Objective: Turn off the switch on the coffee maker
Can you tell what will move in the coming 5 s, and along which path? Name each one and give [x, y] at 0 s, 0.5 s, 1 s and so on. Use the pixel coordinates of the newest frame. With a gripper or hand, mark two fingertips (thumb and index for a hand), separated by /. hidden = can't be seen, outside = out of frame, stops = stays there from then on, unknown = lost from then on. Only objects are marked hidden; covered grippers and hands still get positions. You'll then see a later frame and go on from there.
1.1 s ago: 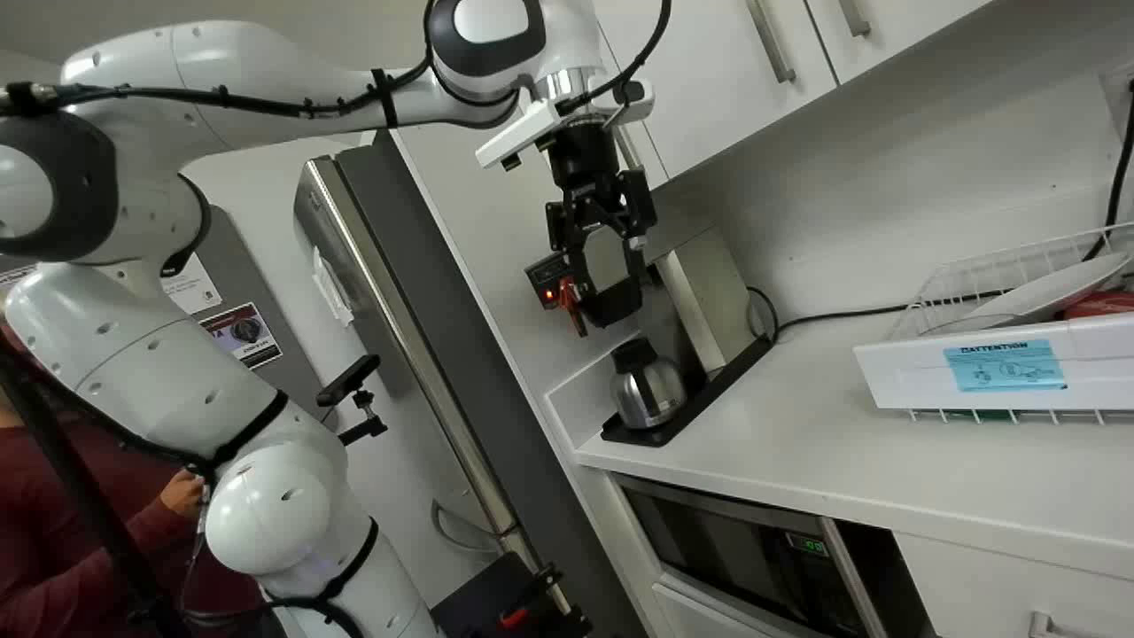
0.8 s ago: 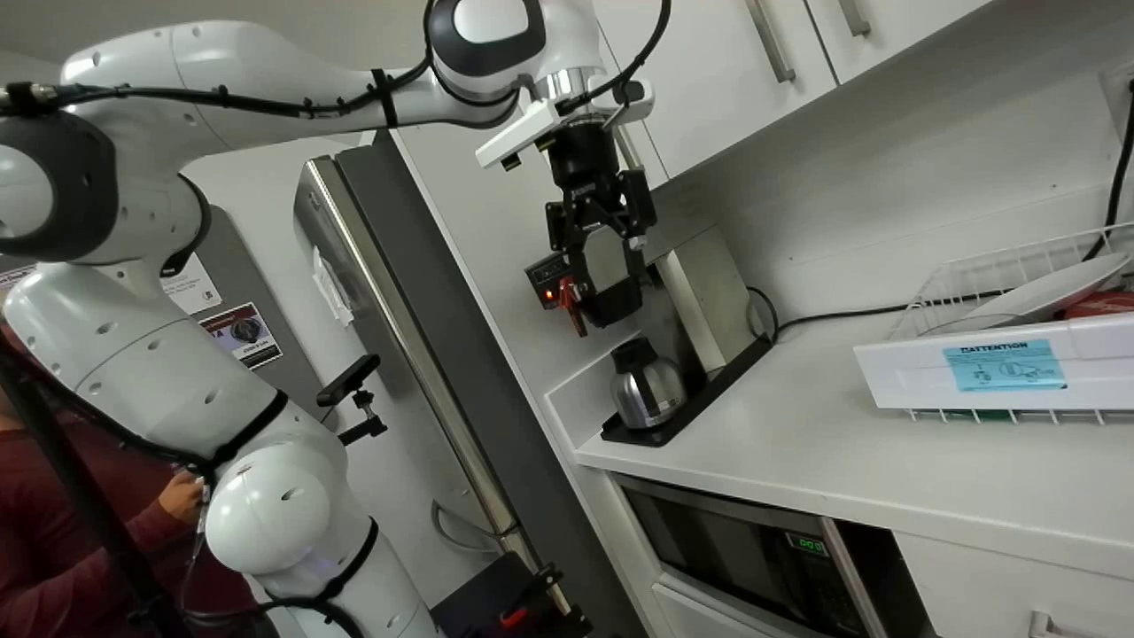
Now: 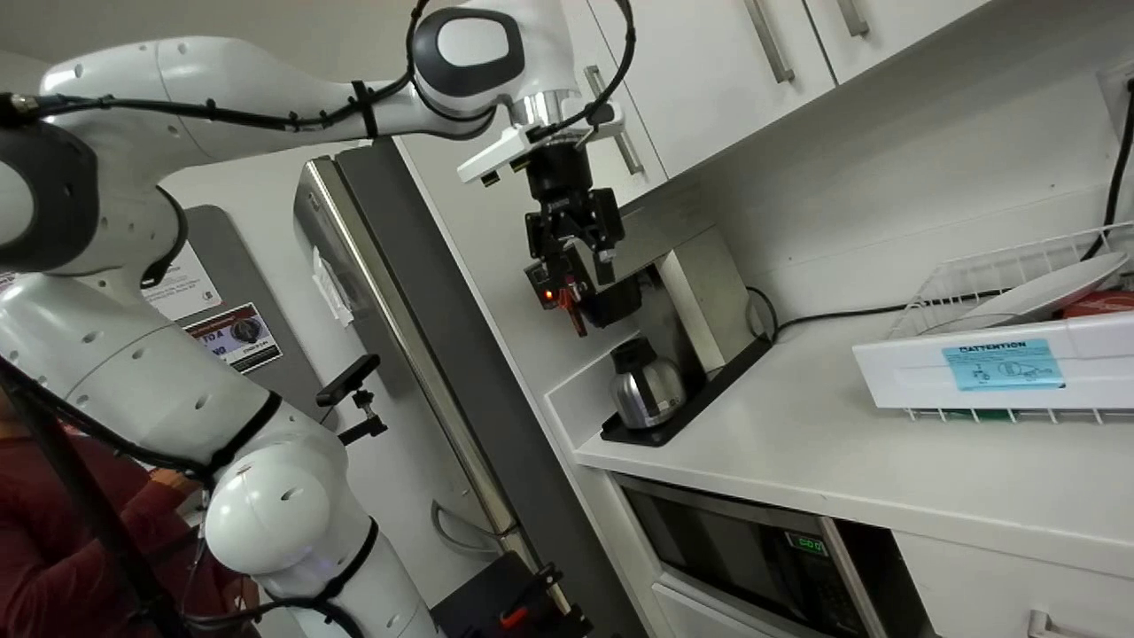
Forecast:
human hand: [182, 463]/[202, 477] outside [174, 486]/[191, 500] outside outside outside outside outside outside [182, 484]/[202, 500] [192, 481]/[210, 497]
gripper: [607, 283]/[562, 289] [545, 294]/[510, 300] [540, 296]/[504, 303] [515, 314]/[483, 317] [501, 327]/[469, 331] [502, 327]/[472, 331] [505, 321]/[490, 322] [520, 303]/[520, 303] [523, 306]/[523, 306] [527, 301]/[526, 301] [536, 297]/[536, 297]

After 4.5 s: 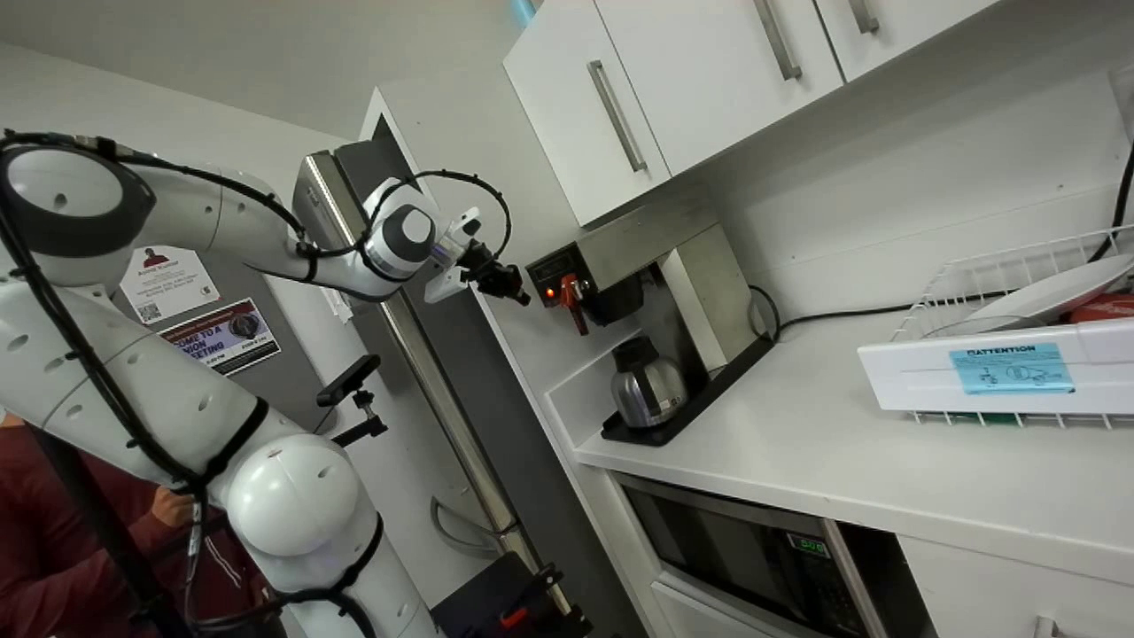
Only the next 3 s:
human hand: [182, 484]/[202, 500] [192, 481]/[211, 497] [202, 478]/[220, 494] [209, 485]/[225, 500] [196, 477]/[213, 493] [126, 469]/[152, 477] [76, 479]/[103, 488]

